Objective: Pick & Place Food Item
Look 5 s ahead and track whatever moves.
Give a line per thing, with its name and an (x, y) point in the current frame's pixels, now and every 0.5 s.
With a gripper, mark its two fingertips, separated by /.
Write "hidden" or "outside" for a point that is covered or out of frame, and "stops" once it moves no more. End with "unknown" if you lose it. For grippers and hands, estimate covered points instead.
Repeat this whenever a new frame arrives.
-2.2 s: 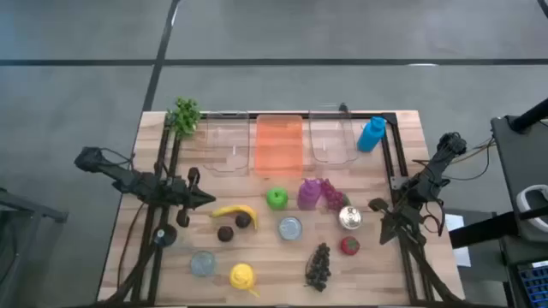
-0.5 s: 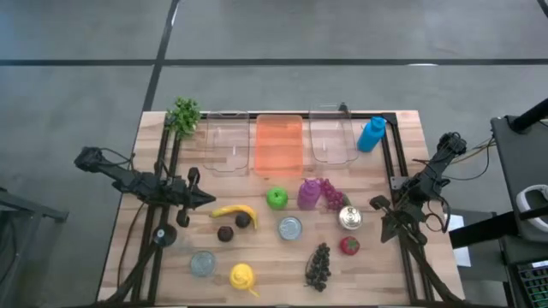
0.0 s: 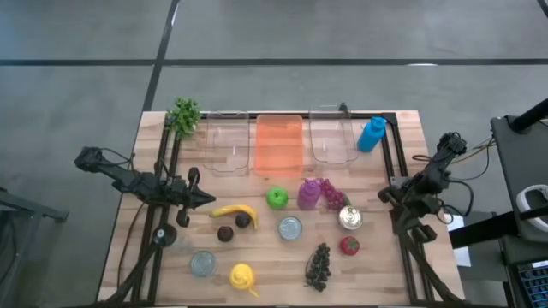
robot's right gripper: (395, 234)/(395, 234) (381, 208)/(381, 208) (376, 202)/(376, 202) (379, 193)/(379, 193) (383, 186)/(383, 186) (376, 149)/(376, 149) (385, 135)/(385, 135) (379, 142)/(379, 142) (376, 145)/(381, 139) (370, 150)/(377, 143) (341, 169)/(347, 161)

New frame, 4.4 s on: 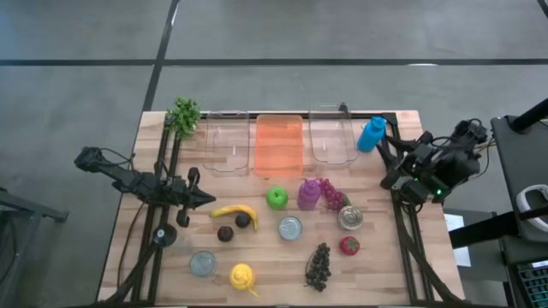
blue bottle: (372, 134) (372, 134) (372, 134) (372, 134) (372, 134) (372, 134) (372, 134) (372, 134) (372, 134) (374, 131) (375, 120)
robot's right gripper: (374, 146)/(381, 138) (348, 166)/(354, 158) (328, 169)/(333, 161) (355, 140)/(362, 135) (372, 122)/(380, 118) (377, 119)/(385, 116) (379, 119)/(386, 116) (374, 123)/(381, 120) (374, 121)/(377, 120) (376, 119)/(379, 118) (380, 110)/(383, 109)

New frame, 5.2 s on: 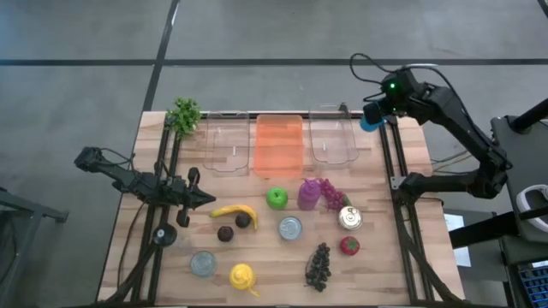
blue bottle: (374, 114) (363, 112) (350, 111) (335, 112) (325, 115) (322, 117) (320, 120) stops
robot's right gripper: (381, 102)/(383, 101) (369, 98)/(372, 96) (358, 94)/(360, 92) (337, 102)/(339, 100) (327, 102)/(329, 100) (322, 106)/(324, 104) (321, 108)/(323, 106) (320, 110)/(324, 105) (326, 103)/(332, 96) (341, 117)/(344, 112) (344, 148)/(344, 148)

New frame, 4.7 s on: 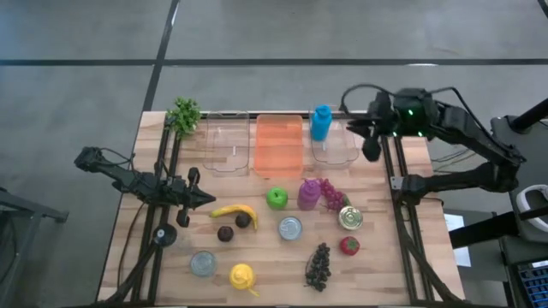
robot's left gripper: (216, 200)/(216, 200) (216, 200)/(216, 200) (216, 199)/(216, 200) (208, 190)/(208, 191) (220, 195)/(220, 195) (227, 196)/(227, 196) (228, 193)/(229, 194) (228, 187)/(228, 188) (229, 190)/(229, 190) (232, 187)/(233, 194) (234, 199)/(235, 207)
robot's right gripper: (346, 130)/(347, 127) (342, 158)/(342, 158) (338, 162)/(338, 162) (335, 166)/(335, 166) (330, 168)/(330, 168) stops

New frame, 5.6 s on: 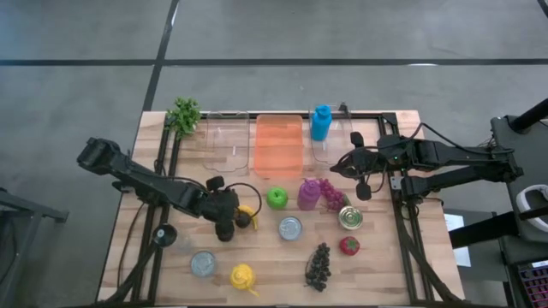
yellow banana: (237, 212) (237, 212) (237, 212) (237, 212) (237, 212) (238, 211) (242, 203) (246, 182) (237, 147) (230, 128) (225, 128)
robot's left gripper: (233, 201)/(235, 209) (234, 205)/(235, 207) (233, 200)/(235, 210) (228, 201)/(231, 213) (229, 205)/(231, 215) (228, 209)/(228, 213) (233, 206)/(234, 209) (235, 179)/(237, 182) (223, 140)/(226, 142) (216, 142)/(219, 143) (213, 141)/(216, 142)

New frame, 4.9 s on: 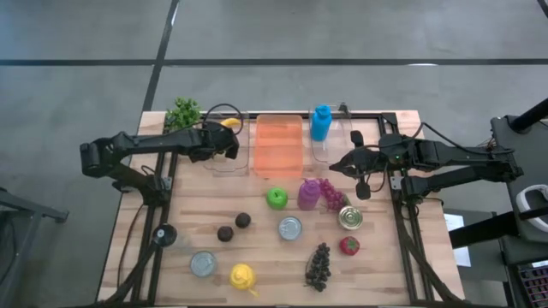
yellow banana: (225, 127) (225, 129) (226, 137) (228, 145) stops
robot's left gripper: (213, 140)/(217, 141) (213, 140)/(220, 142) (212, 139)/(222, 141) (227, 134)/(233, 137) (240, 168)/(242, 170) (241, 181)/(243, 183) stops
robot's right gripper: (329, 169)/(329, 169) (329, 169)/(329, 169) (329, 169)/(329, 169) (330, 169)/(330, 169) (331, 169)/(331, 169) (332, 171)/(332, 171) (332, 177)/(332, 177) (331, 198)/(331, 198) (321, 223)/(321, 223) (313, 234)/(313, 234) (306, 238)/(306, 238)

